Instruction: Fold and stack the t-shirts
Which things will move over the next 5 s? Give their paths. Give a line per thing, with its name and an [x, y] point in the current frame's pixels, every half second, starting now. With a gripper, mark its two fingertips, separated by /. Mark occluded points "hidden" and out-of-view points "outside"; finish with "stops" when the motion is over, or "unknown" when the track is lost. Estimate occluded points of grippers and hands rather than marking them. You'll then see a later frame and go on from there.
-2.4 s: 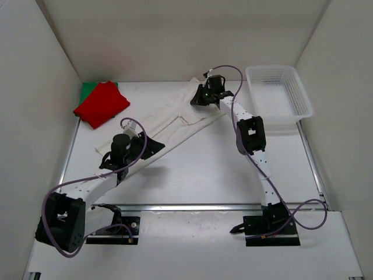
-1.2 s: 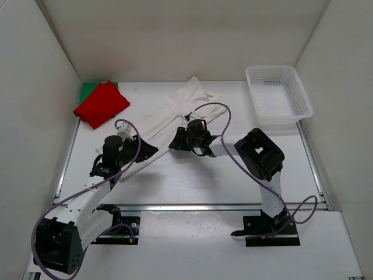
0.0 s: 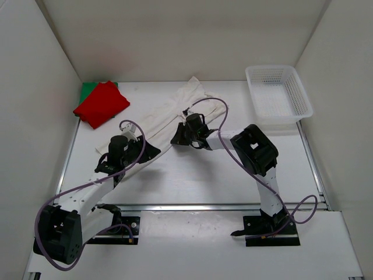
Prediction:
white t-shirt: [165, 125] [191, 141] [196, 142] [190, 142] [189, 142] [189, 142] [189, 142] [189, 139] [190, 131] [190, 126] [190, 123]
robot's left gripper: [156, 151]/[160, 150] [158, 154]/[162, 154] [153, 171]/[160, 170] [164, 185]/[165, 185] [158, 183]/[170, 183] [160, 195]/[166, 195] [164, 199]/[168, 199] [164, 201]/[164, 201] [164, 159]/[164, 159] [163, 135]/[163, 135] [163, 129]/[165, 128]
robot's right gripper: [172, 142]/[173, 142] [214, 145]/[218, 146] [221, 122]/[230, 125] [210, 108]/[213, 109] [222, 127]/[229, 129] [214, 181]/[222, 181] [214, 191]/[218, 191] [213, 199]/[214, 199] [216, 152]/[217, 152] [214, 131]/[215, 131] [213, 124]/[215, 125]

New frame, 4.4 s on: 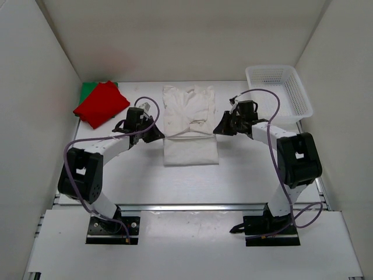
white t-shirt: [190, 126] [190, 123] [190, 123] [190, 124] [190, 125] [191, 126] [192, 128] [192, 129] [193, 142] [194, 139] [194, 130]
robot's left gripper: [163, 136]/[163, 136] [163, 129]/[164, 128] [174, 128]/[175, 128] [169, 155]/[171, 155] [163, 156]/[166, 154] [158, 161]/[165, 158] [165, 160]/[170, 158] [166, 162]/[167, 162] [164, 176]/[164, 176] [164, 151]/[164, 151] [167, 113]/[167, 113]
robot's right gripper: [214, 131]/[215, 132] [213, 124]/[214, 124] [208, 117]/[209, 117] [205, 148]/[206, 148] [212, 152]/[213, 152] [214, 159]/[216, 159] [217, 159]/[222, 160] [216, 161]/[218, 161] [217, 179]/[218, 179] [222, 147]/[224, 147] [221, 109]/[223, 109]

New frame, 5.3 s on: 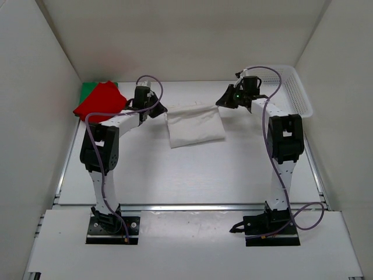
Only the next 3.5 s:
white t-shirt: [195, 124] [188, 121] [187, 121] [186, 120] [186, 120] [194, 119] [153, 86] [115, 89]
robot's left gripper: [166, 110]/[166, 110] [152, 101]/[154, 99] [172, 112]/[174, 111] [158, 113]/[163, 108] [152, 121]/[161, 115] [174, 119]/[174, 119] [154, 64]/[154, 64] [93, 118]/[98, 103]
robot's right gripper: [217, 103]/[218, 104] [216, 102]/[217, 103] [197, 101]/[198, 101] [203, 100]/[204, 100] [207, 62]/[218, 63] [212, 59]/[225, 56] [223, 90]/[234, 90] [201, 123]/[212, 123]

